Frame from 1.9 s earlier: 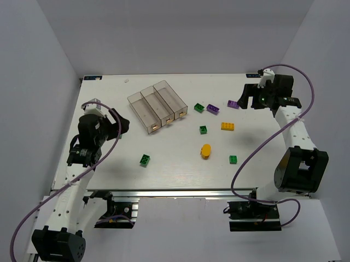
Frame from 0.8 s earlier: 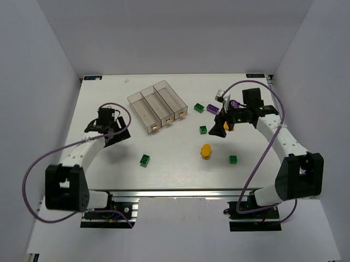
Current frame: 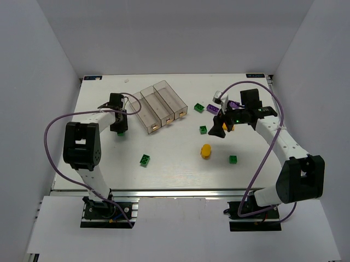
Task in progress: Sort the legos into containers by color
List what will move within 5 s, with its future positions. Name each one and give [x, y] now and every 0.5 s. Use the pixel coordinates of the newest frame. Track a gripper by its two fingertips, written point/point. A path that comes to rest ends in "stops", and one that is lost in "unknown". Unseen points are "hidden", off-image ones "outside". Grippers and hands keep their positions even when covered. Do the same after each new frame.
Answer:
green lego brick: [121, 133] [136, 115] [147, 116] [149, 118] [149, 118] [149, 118] [149, 118] hidden [150, 120] stops
green lego brick: [145, 160] [145, 160] [145, 160] [145, 160] [145, 160] [145, 160] [147, 158] [154, 128] [149, 117] stops
left gripper: [116, 132]/[125, 132] [133, 116]/[140, 112] [138, 108]/[147, 103] [134, 124]/[146, 120] [136, 147]/[151, 145] [138, 157]/[153, 157] [141, 156]/[152, 157] [150, 129]/[158, 127] [144, 117]/[154, 114] [141, 114]/[156, 109] [140, 116]/[152, 110]
right gripper: [208, 134]/[224, 138] [209, 131]/[224, 134] [209, 131]/[223, 134] [207, 127]/[221, 131] [205, 124]/[218, 127] [205, 123]/[217, 126] [205, 123]/[217, 126] [209, 115]/[219, 118] [203, 109]/[212, 111] [198, 107]/[206, 110] [197, 107]/[204, 110]

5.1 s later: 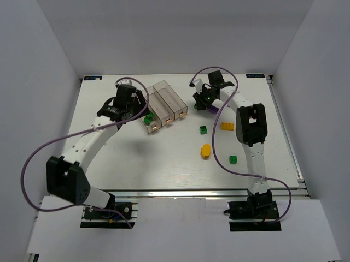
green lego brick: [199, 106] [190, 93] [155, 104] [149, 110] [146, 111] hidden [146, 111] [146, 111] [146, 111] hidden hidden
left gripper: [139, 117]/[150, 111] [141, 134]/[151, 126] [141, 141]/[147, 134] [139, 143]/[144, 137] [143, 139]/[151, 132] [173, 126]/[186, 123] [194, 130]/[210, 130] [193, 130]/[209, 131] [194, 128]/[206, 128] [181, 117]/[191, 115] [155, 118]/[167, 115]
right gripper: [197, 107]/[203, 109] [189, 95]/[198, 99] [155, 107]/[162, 109] [149, 111]/[156, 114] [149, 115]/[160, 118] [200, 98]/[212, 102] [221, 130]/[232, 131] [226, 133]/[238, 135] [226, 138]/[239, 140] [225, 151]/[240, 152] [227, 153]/[240, 153]

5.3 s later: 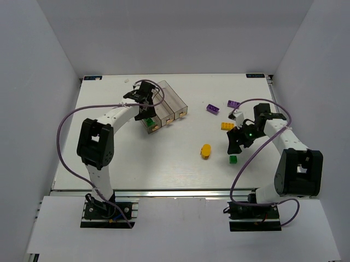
square green lego brick: [233, 159] [233, 159] [233, 159] [233, 159] hidden hidden [149, 120] hidden hidden [148, 121] [148, 121]
left gripper: [141, 120]/[154, 116] [139, 116]/[155, 112] [140, 119]/[150, 115] [137, 127]/[146, 122] [138, 131]/[147, 124] [139, 133]/[145, 125] [138, 135]/[144, 127] [146, 138]/[156, 132] [170, 145]/[184, 145] [196, 152]/[212, 157] [197, 148]/[210, 152]
right gripper: [228, 153]/[241, 153] [227, 161]/[239, 157] [230, 166]/[239, 160] [229, 163]/[237, 158] [213, 134]/[223, 134] [172, 118]/[182, 120] [148, 117]/[158, 119] [162, 107]/[172, 110] [193, 111]/[204, 112] [219, 129]/[232, 128] [221, 132]/[233, 130]

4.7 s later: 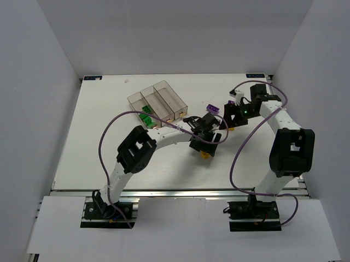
rounded yellow lego piece: [206, 151] [201, 146] [177, 108] [164, 103] [162, 112] stops
rectangular yellow lego brick: [227, 126] [227, 126] [227, 126] [227, 126] [227, 126] [227, 126] [225, 127] [192, 112] [164, 105] [160, 113] [160, 113]
left gripper: [198, 151]/[213, 156] [196, 144]/[207, 148] [172, 108]/[183, 107] [159, 103]/[171, 102] [154, 103]/[170, 100] [150, 114]/[162, 110] [145, 131]/[154, 125] [144, 141]/[151, 135] [144, 147]/[150, 140] [146, 147]/[153, 141] [149, 146]/[156, 140]
right gripper: [220, 129]/[232, 127] [222, 133]/[234, 132] [224, 138]/[236, 138] [224, 136]/[237, 137] [226, 131]/[238, 132] [226, 129]/[237, 128] [224, 130]/[233, 128] [190, 116]/[199, 116] [162, 106]/[172, 107] [174, 100]/[183, 103] [199, 100]/[207, 102]

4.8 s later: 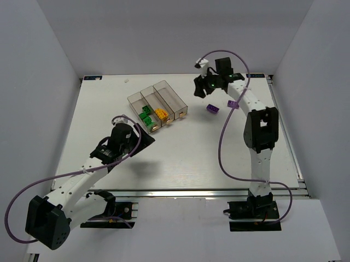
purple lego brick: [213, 109] hidden hidden hidden [176, 108] stops
purple lego brick: [234, 104] [234, 104] [234, 104] [234, 104] [234, 104] [234, 104] [234, 104] [234, 104] [232, 104] [193, 112] [175, 105]
right gripper: [194, 94]/[203, 98] [203, 107]/[212, 107] [202, 109]/[209, 109] [186, 102]/[193, 104] [176, 101]/[186, 103] [206, 94]/[214, 96] [227, 109]/[237, 106] [230, 108]/[237, 105] [229, 106]/[236, 104] [191, 113]/[199, 112] [172, 106]/[182, 107]

